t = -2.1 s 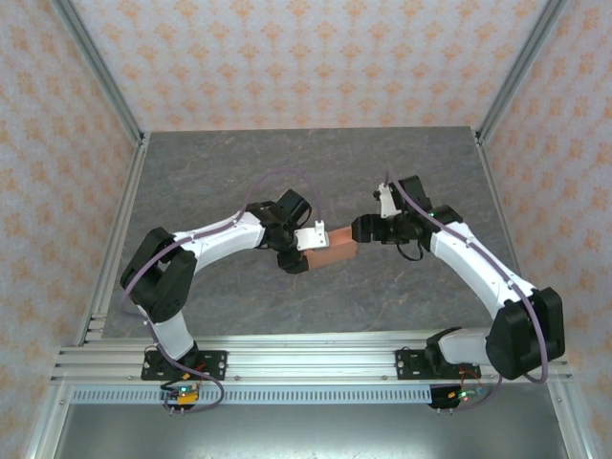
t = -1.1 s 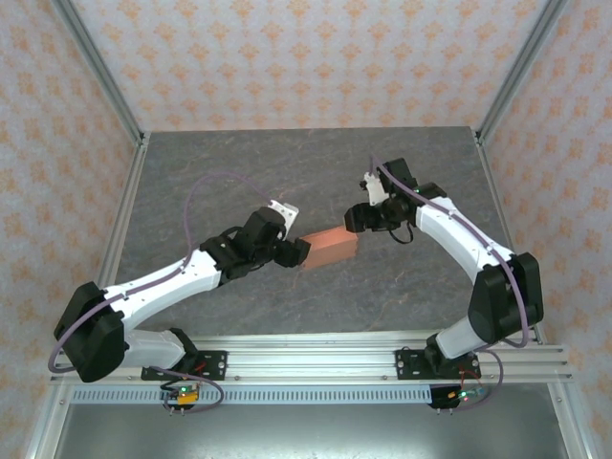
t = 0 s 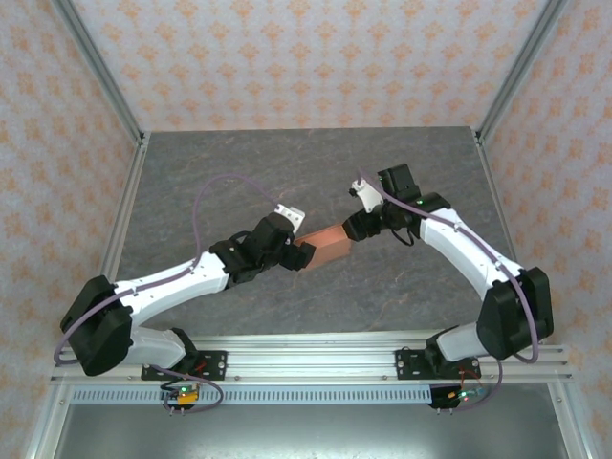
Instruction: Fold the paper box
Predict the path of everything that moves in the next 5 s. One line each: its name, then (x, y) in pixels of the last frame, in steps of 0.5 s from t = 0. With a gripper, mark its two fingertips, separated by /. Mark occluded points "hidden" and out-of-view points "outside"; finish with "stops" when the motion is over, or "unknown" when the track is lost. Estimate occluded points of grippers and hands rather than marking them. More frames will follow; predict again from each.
salmon-pink paper box: (322, 248) (322, 246) (320, 241) (318, 239) (318, 236) (316, 231) (316, 230) (315, 232) (315, 233) (318, 231) (321, 230)
robot's left gripper: (284, 233)/(309, 246) (287, 237)/(309, 249) (289, 236)/(307, 243) (288, 232)/(307, 239) (289, 231)/(308, 237) (286, 223)/(308, 227) (273, 210)/(295, 214) (281, 217)/(302, 221) (261, 210)/(290, 201) (273, 228)/(286, 219) (261, 225)/(282, 205)
robot's right gripper: (347, 228)/(362, 217) (346, 226)/(351, 221) (347, 223)/(347, 222) (348, 224)/(348, 224) (347, 223)/(348, 223) (350, 223)/(351, 223) (351, 224)/(351, 224) (350, 224)/(350, 224) (349, 223)/(349, 223) (350, 220)/(350, 220) (353, 218)/(353, 218)

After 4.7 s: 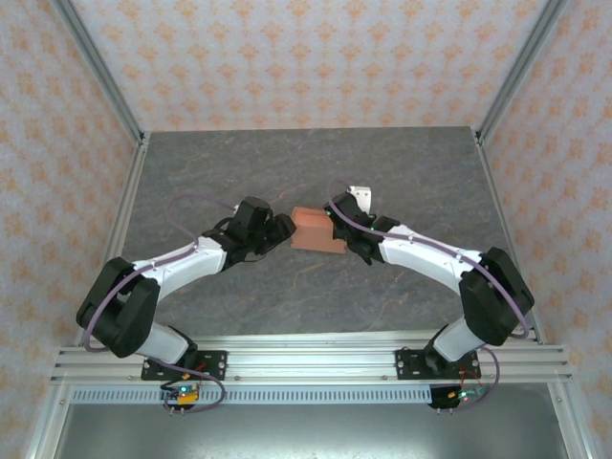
robot's left gripper: (275, 237)/(291, 226) (266, 208)/(286, 185) (294, 227)/(306, 213) (286, 235)/(302, 213) (269, 207)/(295, 202) (284, 215)/(297, 223) (292, 218)/(299, 223) (302, 217)/(302, 217) (297, 210)/(309, 217) (279, 206)/(293, 213) (292, 212)/(294, 213)

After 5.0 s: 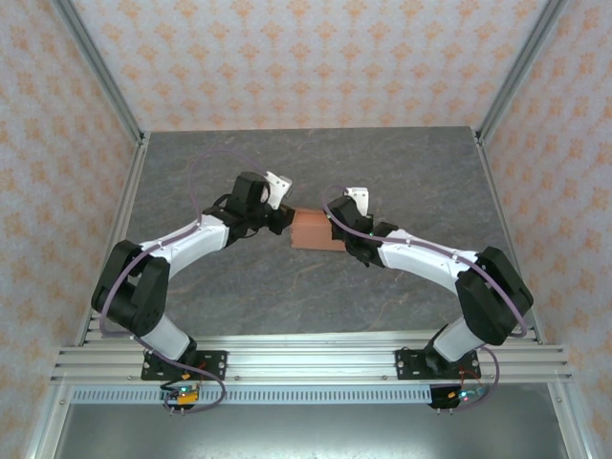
salmon-pink paper box: (319, 229) (324, 230) (328, 236) (332, 238) (337, 239) (340, 239) (341, 237) (343, 233) stops
robot's left gripper: (293, 212)/(294, 213) (299, 212)/(299, 213) (302, 217)/(302, 217) (308, 230)/(309, 230) (311, 226)/(311, 226) (315, 225)/(316, 225) (315, 224)/(315, 224) (308, 228)/(329, 232) (293, 194)/(317, 195) (307, 220)/(326, 220) (306, 222)/(324, 218)
robot's right gripper: (348, 218)/(350, 218) (352, 218)/(354, 218) (354, 218)/(356, 218) (357, 223)/(366, 225) (360, 226)/(373, 248) (373, 206)/(371, 237) (357, 216)/(356, 246) (357, 221)/(357, 233) (358, 219)/(358, 232) (358, 219)/(358, 232) (366, 211)/(367, 233)

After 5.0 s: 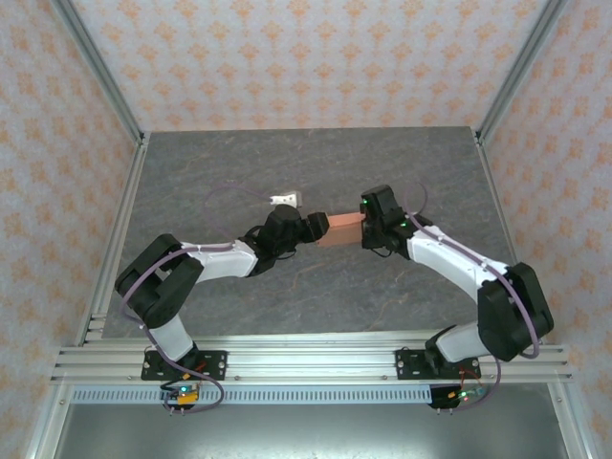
robot's left gripper: (306, 222)/(324, 218) (305, 223)/(323, 219) (306, 222)/(324, 218) (310, 221)/(329, 217) (305, 204)/(325, 201) (284, 214)/(305, 211) (259, 221)/(281, 214) (258, 226)/(280, 219) (260, 227)/(282, 222) (244, 229)/(267, 224) (239, 232)/(263, 226)
robot's right gripper: (365, 212)/(367, 233) (369, 221)/(371, 242) (373, 206)/(377, 229) (350, 215)/(357, 242) (340, 210)/(346, 234) (336, 208)/(344, 232) (324, 213)/(332, 238) (320, 223)/(328, 247) (340, 214)/(347, 243) (344, 219)/(347, 238) (355, 220)/(354, 245)

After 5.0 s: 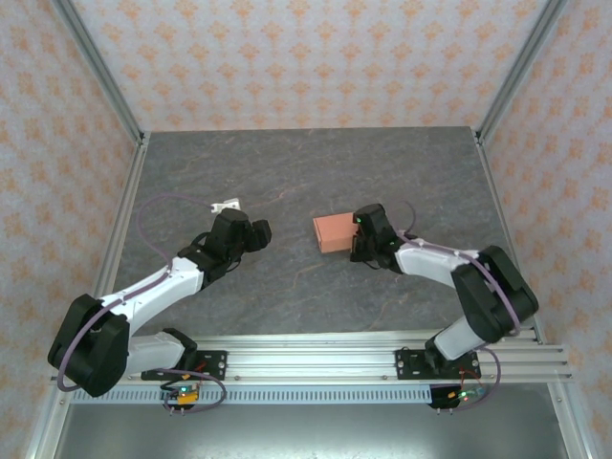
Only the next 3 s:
salmon-pink paper box: (343, 231) (346, 235) (339, 236) (332, 237) (326, 237) stops
robot's left gripper: (239, 232)/(263, 226) (259, 234)/(281, 229) (266, 237)/(290, 234) (203, 218)/(240, 214) (188, 217)/(224, 218) (180, 218)/(214, 214) (186, 214)/(219, 211)
robot's right gripper: (356, 220)/(354, 246) (384, 223)/(402, 247) (358, 223)/(382, 228) (349, 228)/(371, 237) (413, 207)/(449, 215) (414, 219)/(447, 227) (415, 212)/(447, 220)

